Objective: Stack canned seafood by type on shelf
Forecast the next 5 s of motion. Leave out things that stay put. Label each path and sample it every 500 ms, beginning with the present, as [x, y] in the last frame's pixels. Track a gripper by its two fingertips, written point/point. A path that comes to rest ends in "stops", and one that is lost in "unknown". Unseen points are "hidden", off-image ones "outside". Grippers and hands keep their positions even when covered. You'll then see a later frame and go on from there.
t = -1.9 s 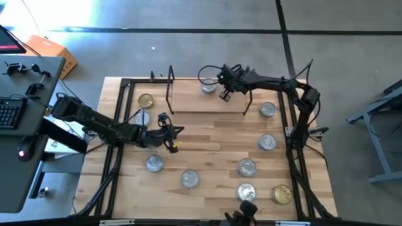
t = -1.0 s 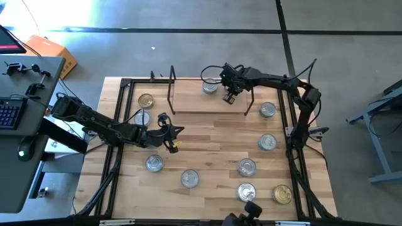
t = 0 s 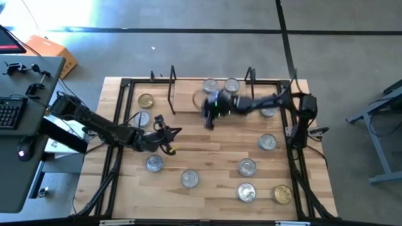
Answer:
teal-labelled seafood can: [150, 139] [150, 139] [159, 141] [171, 145] [179, 148] [181, 147] [185, 139] [183, 134] stops
robot's left gripper: [181, 128]/[181, 129] [155, 143]/[155, 143] [174, 142]/[175, 142] [156, 142]/[156, 142] [180, 143]/[180, 143] [170, 146]/[170, 146] [177, 150]/[177, 150] [179, 146]/[179, 146] [175, 136]/[175, 136] [179, 137]/[179, 142] [182, 143]/[182, 143]
robot's right gripper: [199, 117]/[199, 117] [194, 144]/[194, 144] [194, 139]/[194, 139] [196, 133]/[196, 133] [196, 134]/[196, 134] [193, 152]/[193, 152] [196, 125]/[196, 125] [195, 146]/[195, 146] [194, 150]/[194, 150] [192, 150]/[192, 150] [193, 138]/[193, 138]

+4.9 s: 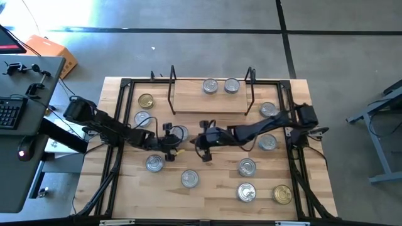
teal-labelled seafood can: [180, 133] [183, 136] [185, 134] [190, 131] [189, 134] [187, 136] [186, 140] [188, 140] [192, 137] [195, 133] [197, 131]
robot's left gripper: [181, 142]/[181, 142] [183, 141]/[183, 141] [186, 141]/[186, 141] [185, 136]/[185, 138] [188, 129]/[189, 138] [189, 134]/[189, 139] [187, 135]/[187, 140] [188, 139]/[188, 145] [189, 131]/[190, 139] [197, 128]/[197, 137] [198, 125]/[198, 133]
robot's right gripper: [191, 141]/[191, 141] [198, 145]/[196, 138] [189, 143]/[186, 134] [195, 133]/[194, 128] [194, 136]/[194, 131] [195, 137]/[195, 130] [202, 141]/[203, 131] [192, 147]/[193, 135] [195, 140]/[196, 134] [199, 134]/[200, 129] [199, 134]/[200, 129]

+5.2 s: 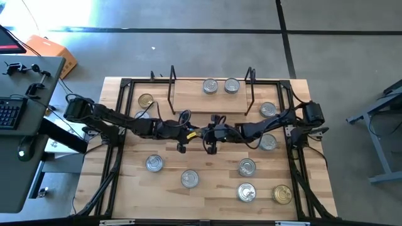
teal-labelled seafood can: [197, 131] [192, 116] [205, 112] [212, 104] [212, 103] [212, 105] [211, 104] [211, 103] stops
robot's left gripper: [199, 129]/[199, 134] [193, 113]/[193, 118] [206, 110]/[206, 115] [214, 97]/[215, 103] [214, 103]/[214, 111] [212, 104]/[212, 114] [195, 112]/[197, 122] [169, 119]/[174, 128] [164, 121]/[170, 129] [155, 124]/[161, 132] [143, 129]/[151, 134]
robot's right gripper: [199, 135]/[200, 130] [217, 129]/[221, 121] [237, 126]/[240, 121] [238, 123]/[242, 119] [238, 123]/[242, 119] [238, 124]/[242, 119] [226, 135]/[229, 129] [213, 125]/[214, 120] [209, 117]/[212, 112] [203, 138]/[204, 132] [204, 138]/[205, 132]

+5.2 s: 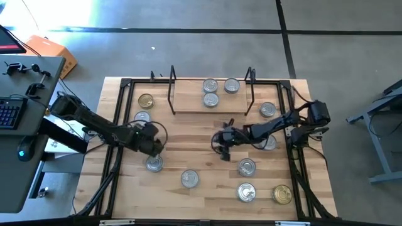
green-labelled seafood can: [155, 163] [155, 163] hidden [155, 163] [160, 159] [168, 152] [177, 145] [175, 145] [174, 156] [174, 155] [175, 151]
robot's left gripper: [153, 134]/[160, 140] [177, 135]/[180, 145] [166, 156]/[166, 164] [155, 170]/[156, 174] [161, 167]/[161, 169] [171, 156]/[171, 156] [178, 146]/[178, 146] [187, 144]/[187, 144] [174, 167]/[174, 169] [175, 164]/[174, 169] [175, 155]/[175, 155]
robot's right gripper: [213, 147]/[214, 141] [224, 134]/[226, 128] [218, 136]/[219, 130] [213, 138]/[214, 132] [209, 138]/[210, 132] [197, 146]/[196, 139] [187, 150]/[182, 140] [190, 147]/[186, 137] [192, 148]/[190, 137] stops

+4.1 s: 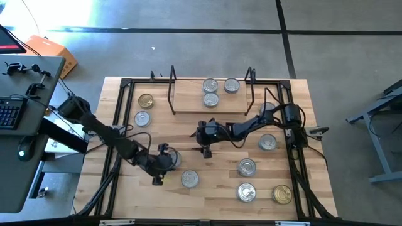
green-labelled seafood can: [173, 159] [175, 154] [176, 150] [177, 146] [178, 146] [180, 142] [182, 138] [182, 137] [183, 138] [186, 141] [191, 146]
robot's left gripper: [175, 165]/[175, 169] [175, 163]/[175, 166] [176, 154]/[176, 154] [173, 149]/[173, 149] [176, 146]/[176, 146] [177, 140]/[177, 141] [181, 129]/[184, 137] [182, 132]/[184, 141] [182, 136]/[182, 141] [185, 140]/[185, 145] [188, 144]/[188, 150]
robot's right gripper: [192, 149]/[190, 138] [192, 149]/[191, 138] [192, 151]/[189, 140] [191, 148]/[186, 138] [183, 149]/[179, 139] [187, 139]/[187, 135] [189, 137]/[189, 133] [188, 138]/[189, 134] [192, 142]/[193, 134] [201, 152]/[200, 145] [193, 152]/[191, 141]

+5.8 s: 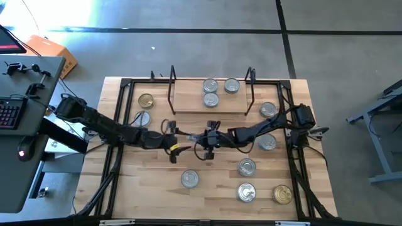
green-labelled seafood can: [195, 138] hidden hidden [192, 123] [190, 103] [189, 104] [188, 100] stops
robot's left gripper: [191, 135]/[192, 146] [199, 130]/[199, 141] [197, 134]/[197, 139] [195, 118]/[195, 122] [192, 99]/[193, 105] [192, 99]/[193, 108] [191, 96]/[192, 107] [191, 97]/[192, 105] [189, 92]/[190, 99] [191, 105]/[191, 109] [190, 101]/[190, 101]
robot's right gripper: [197, 141]/[198, 136] [197, 138]/[198, 133] [197, 143]/[198, 136] [226, 134]/[229, 126] [231, 133]/[236, 125] [228, 133]/[232, 125] stops

